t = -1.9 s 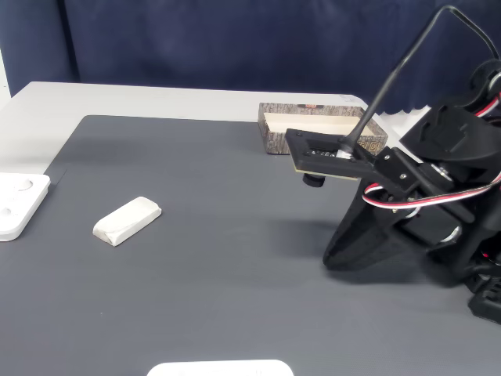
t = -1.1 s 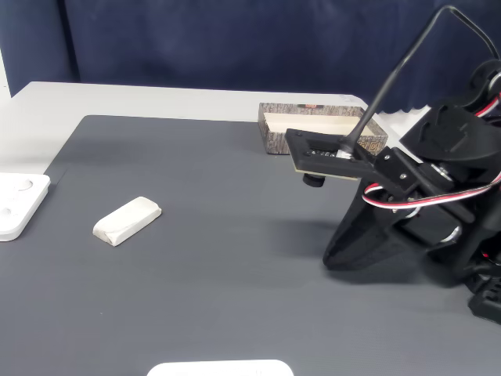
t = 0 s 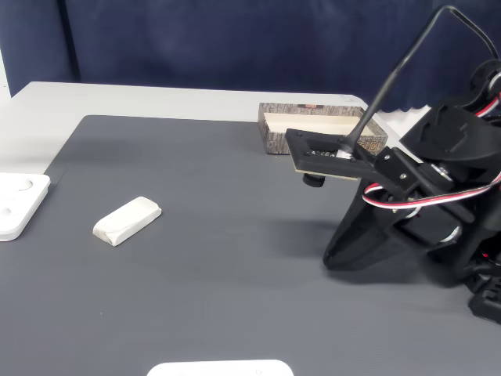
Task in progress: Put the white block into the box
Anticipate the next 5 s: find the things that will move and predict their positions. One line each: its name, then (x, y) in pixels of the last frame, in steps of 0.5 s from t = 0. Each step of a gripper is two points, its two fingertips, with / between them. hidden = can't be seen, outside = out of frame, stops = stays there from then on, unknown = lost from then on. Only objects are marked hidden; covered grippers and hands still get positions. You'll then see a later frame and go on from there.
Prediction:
gripper: (327, 260)/(327, 261) (328, 262)/(328, 263) (320, 224)/(321, 225) (257, 190)/(257, 190) (198, 175)/(198, 176) (153, 183)/(153, 184) (130, 193)/(129, 193) (118, 206)/(118, 207) (119, 202)/(119, 203) (129, 195)/(128, 195) (135, 195)/(135, 195)

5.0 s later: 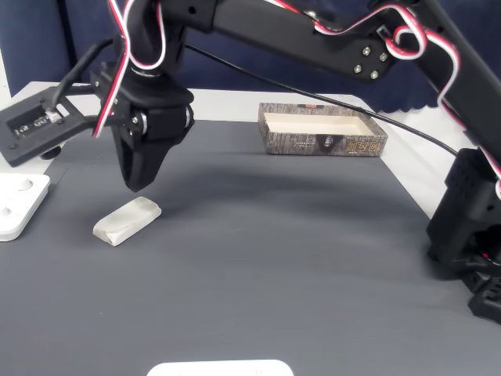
gripper: (135, 195)/(135, 195) (125, 199)/(121, 199) (111, 196)/(108, 195) (122, 209)/(117, 209) (126, 215)/(118, 215) (128, 219)/(106, 218) (125, 204)/(77, 197) (119, 187)/(65, 176) (118, 195)/(61, 187) (116, 201)/(63, 196) (118, 211)/(74, 209)

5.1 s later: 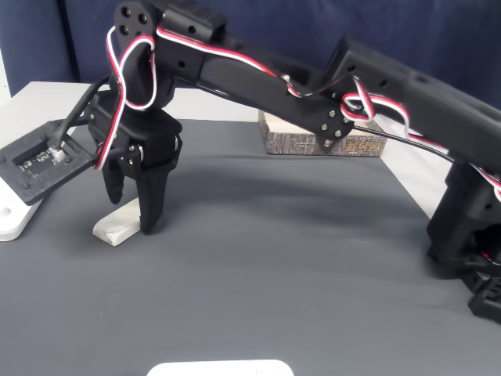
white block: (127, 221) (126, 221) (121, 219) (119, 218) (122, 219) (149, 200) (189, 165) (229, 131) (276, 99) (318, 83) (333, 125)
gripper: (118, 213)/(75, 210) (117, 213)/(79, 211) (117, 217)/(89, 216) (116, 219)/(97, 219) (116, 219)/(96, 219) (133, 206)/(114, 207) (182, 181)/(164, 184) (220, 128)/(204, 128) (273, 93)/(259, 88) (316, 76)/(307, 68) (327, 113)/(321, 106)

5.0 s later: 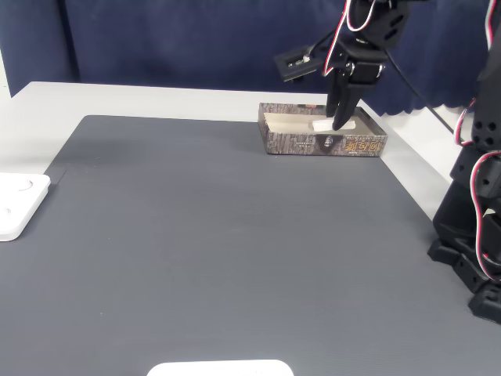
white block: (333, 125) (324, 125) (315, 127) (309, 128) (308, 129) (308, 130) (308, 130) (308, 130) hidden (308, 130) hidden
gripper: (327, 113)/(321, 106) (318, 114)/(312, 107) (306, 116)/(299, 109) (302, 116)/(289, 103) (301, 116)/(282, 96) (300, 85)/(285, 70) (287, 107)/(286, 107) (269, 153)/(269, 153) (277, 206)/(277, 206) (304, 241)/(304, 241) (315, 249)/(315, 250)

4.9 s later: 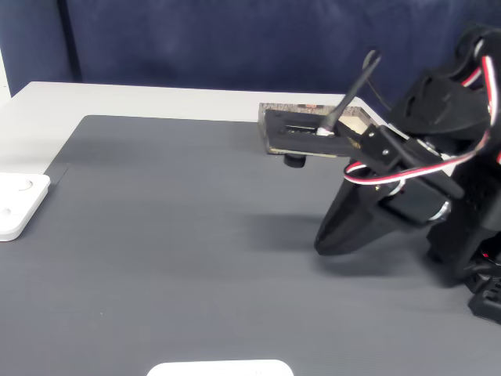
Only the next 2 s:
gripper: (315, 246)/(315, 247) (313, 257)/(314, 258) (317, 262)/(317, 262) (331, 270)/(331, 271) (331, 270)/(331, 271)

